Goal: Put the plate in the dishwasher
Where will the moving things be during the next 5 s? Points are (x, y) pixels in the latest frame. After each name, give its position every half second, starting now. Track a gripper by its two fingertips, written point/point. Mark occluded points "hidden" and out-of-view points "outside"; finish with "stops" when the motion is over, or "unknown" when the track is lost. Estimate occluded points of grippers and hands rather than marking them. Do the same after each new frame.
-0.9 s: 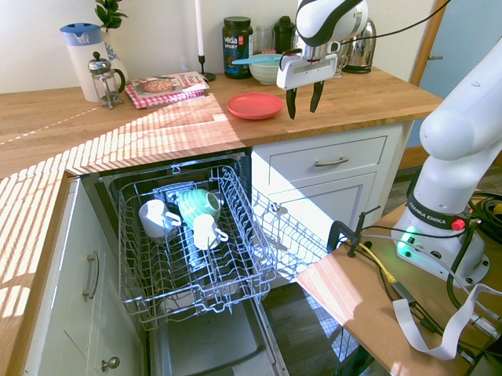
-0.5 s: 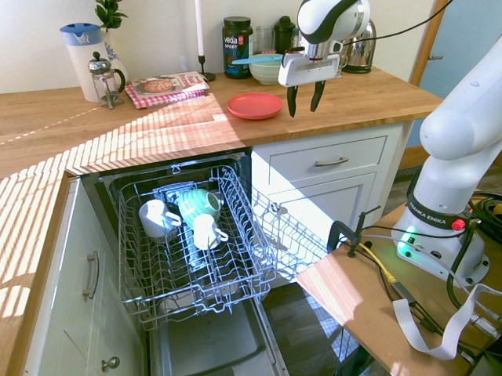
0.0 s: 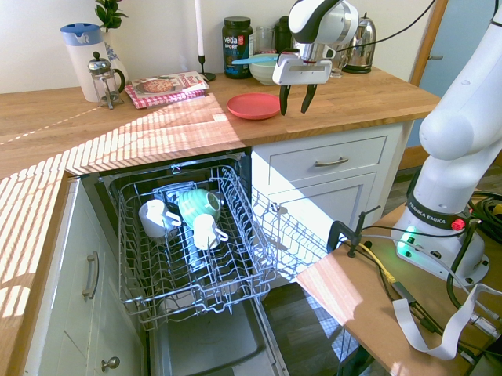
red plate: (255, 106) (255, 106) (255, 106) (255, 106) (254, 106) (247, 108) (244, 101) (218, 55) (177, 159) (176, 229) (174, 249)
gripper: (303, 110)/(284, 112) (299, 104)/(280, 103) (290, 103)/(273, 99) (284, 103)/(267, 98) (278, 104)/(267, 101) (272, 106)/(267, 105) (265, 93)/(265, 93) (239, 28)/(239, 28) (182, 125)/(182, 125) (162, 197)/(162, 197) (159, 219)/(159, 219)

